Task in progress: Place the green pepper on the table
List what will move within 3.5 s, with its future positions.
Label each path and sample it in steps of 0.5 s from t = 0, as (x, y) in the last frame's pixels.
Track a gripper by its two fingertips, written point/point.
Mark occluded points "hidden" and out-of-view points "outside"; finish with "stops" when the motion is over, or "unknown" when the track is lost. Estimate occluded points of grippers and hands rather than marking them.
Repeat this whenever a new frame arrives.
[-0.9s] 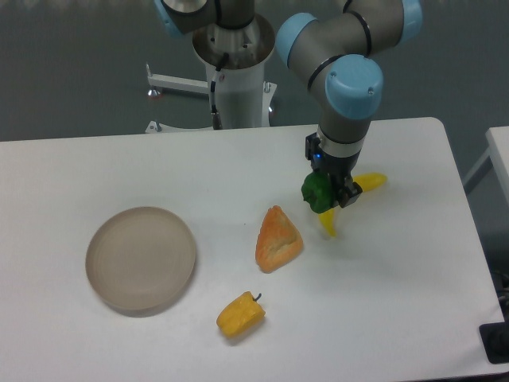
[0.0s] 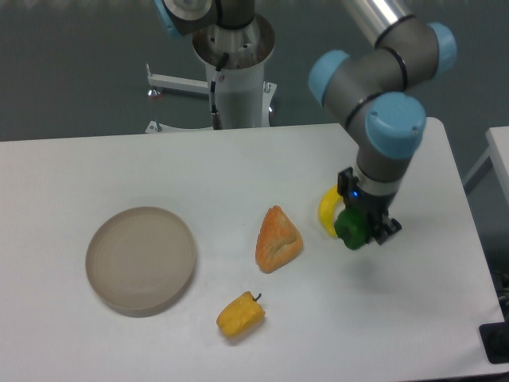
green pepper: (355, 228) (372, 271) (358, 275) stops
gripper: (363, 229)/(354, 217) (382, 274)/(373, 263) (369, 281)/(354, 263) (379, 288)/(350, 255) (392, 267)/(361, 234) (375, 232)/(346, 198) (354, 217)/(327, 183) (340, 213)/(315, 178)

